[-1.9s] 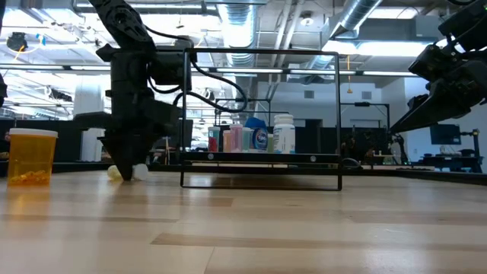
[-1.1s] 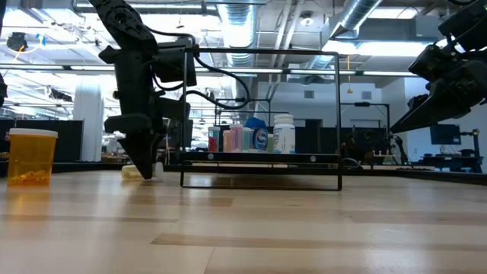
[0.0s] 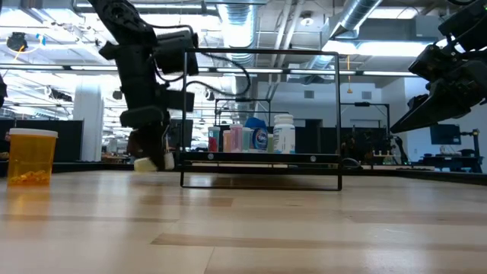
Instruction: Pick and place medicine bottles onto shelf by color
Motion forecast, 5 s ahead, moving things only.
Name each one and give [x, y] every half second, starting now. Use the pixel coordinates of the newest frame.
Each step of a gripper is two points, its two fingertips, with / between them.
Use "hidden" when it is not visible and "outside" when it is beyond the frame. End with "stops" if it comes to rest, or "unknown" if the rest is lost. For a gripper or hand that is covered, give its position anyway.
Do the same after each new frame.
small yellow bottle with white cap: [154, 163] [191, 117] [209, 102] [197, 91] [207, 95] [215, 116] [218, 122] [218, 123] [219, 128] [221, 136] [221, 137]
robot's left gripper: [162, 168]/[161, 169] [200, 115]/[202, 116] [215, 101]/[219, 102] [201, 88]/[204, 86] [210, 99]/[214, 98] [219, 116]/[222, 114] [222, 118]/[226, 116] [220, 119]/[224, 117] [222, 121]/[226, 120] [224, 134]/[229, 132] [223, 134]/[228, 133]

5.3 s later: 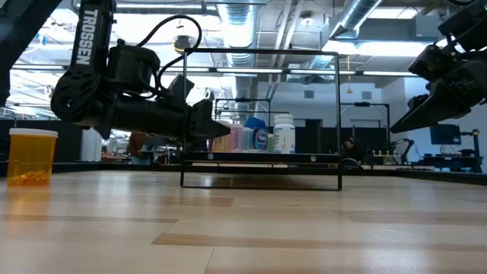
robot's left gripper: [224, 133]/[228, 132] [224, 135]/[228, 134] [224, 137]/[228, 136] [221, 139]/[229, 137] [208, 144]/[216, 142] [184, 122]/[190, 119] [167, 110]/[173, 107] [125, 89]/[134, 77] [52, 109]/[76, 96] [25, 124]/[51, 120] [26, 143]/[44, 147]

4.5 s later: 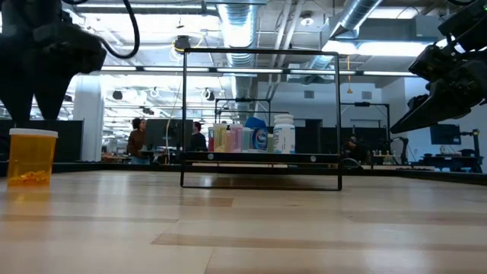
large orange pill bottle: [32, 157] [32, 157] [32, 156] [90, 130] [141, 124] [183, 125] [207, 126] [215, 131] [226, 129] [230, 130] [237, 132]
robot's left gripper: [25, 124]/[51, 120] [26, 143]/[44, 147] [23, 145]/[32, 147] [80, 122]/[90, 121] [131, 118]/[140, 117] [179, 117]/[187, 116] [199, 121]/[206, 118] [207, 126]/[215, 123] [219, 125]/[225, 121] [224, 125]/[227, 121] [235, 129]/[234, 126]

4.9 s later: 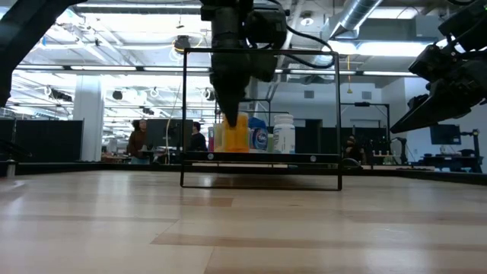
large orange pill bottle: [235, 132] [244, 132] [250, 132] [251, 132] [251, 132] [252, 132] [252, 133] [251, 135] [252, 136] [255, 137] [257, 137]
robot's left gripper: [231, 129]/[232, 126] [249, 128]/[243, 126] [251, 127]/[243, 127] [253, 127]/[243, 128] [254, 127]/[245, 127] [254, 127]/[245, 128] [251, 131]/[241, 131] [252, 132]/[243, 132] [261, 122]/[252, 122] [223, 84]/[217, 78] [97, 76]/[101, 65]

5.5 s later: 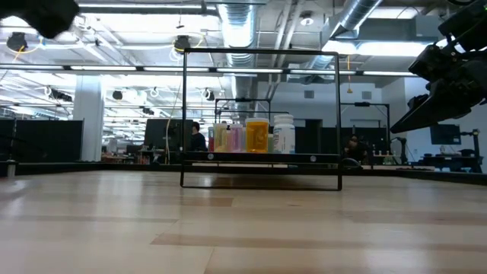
teal bottle with pink pills: hidden hidden hidden hidden hidden hidden hidden hidden hidden [77, 134] [152, 126]
robot's left gripper: outside outside outside outside outside outside outside outside outside [86, 128]/[91, 128] [149, 114]/[156, 112]

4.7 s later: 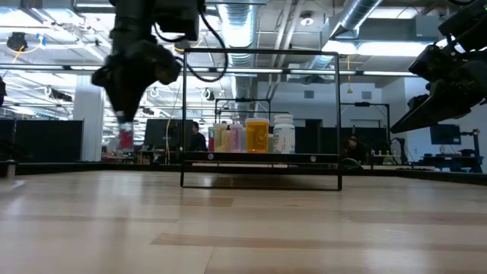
teal bottle with pink pills: [126, 132] [170, 122] [203, 127] [216, 132] [216, 134] [212, 136] [215, 136] stops
robot's left gripper: [120, 123]/[125, 122] [165, 114]/[172, 113] [201, 117]/[207, 116] [214, 124]/[221, 122] [212, 126]/[219, 124] [207, 133]/[213, 132] [212, 135]/[220, 133] [214, 123]/[223, 121] [178, 87]/[184, 87] [65, 96]/[79, 91] outside

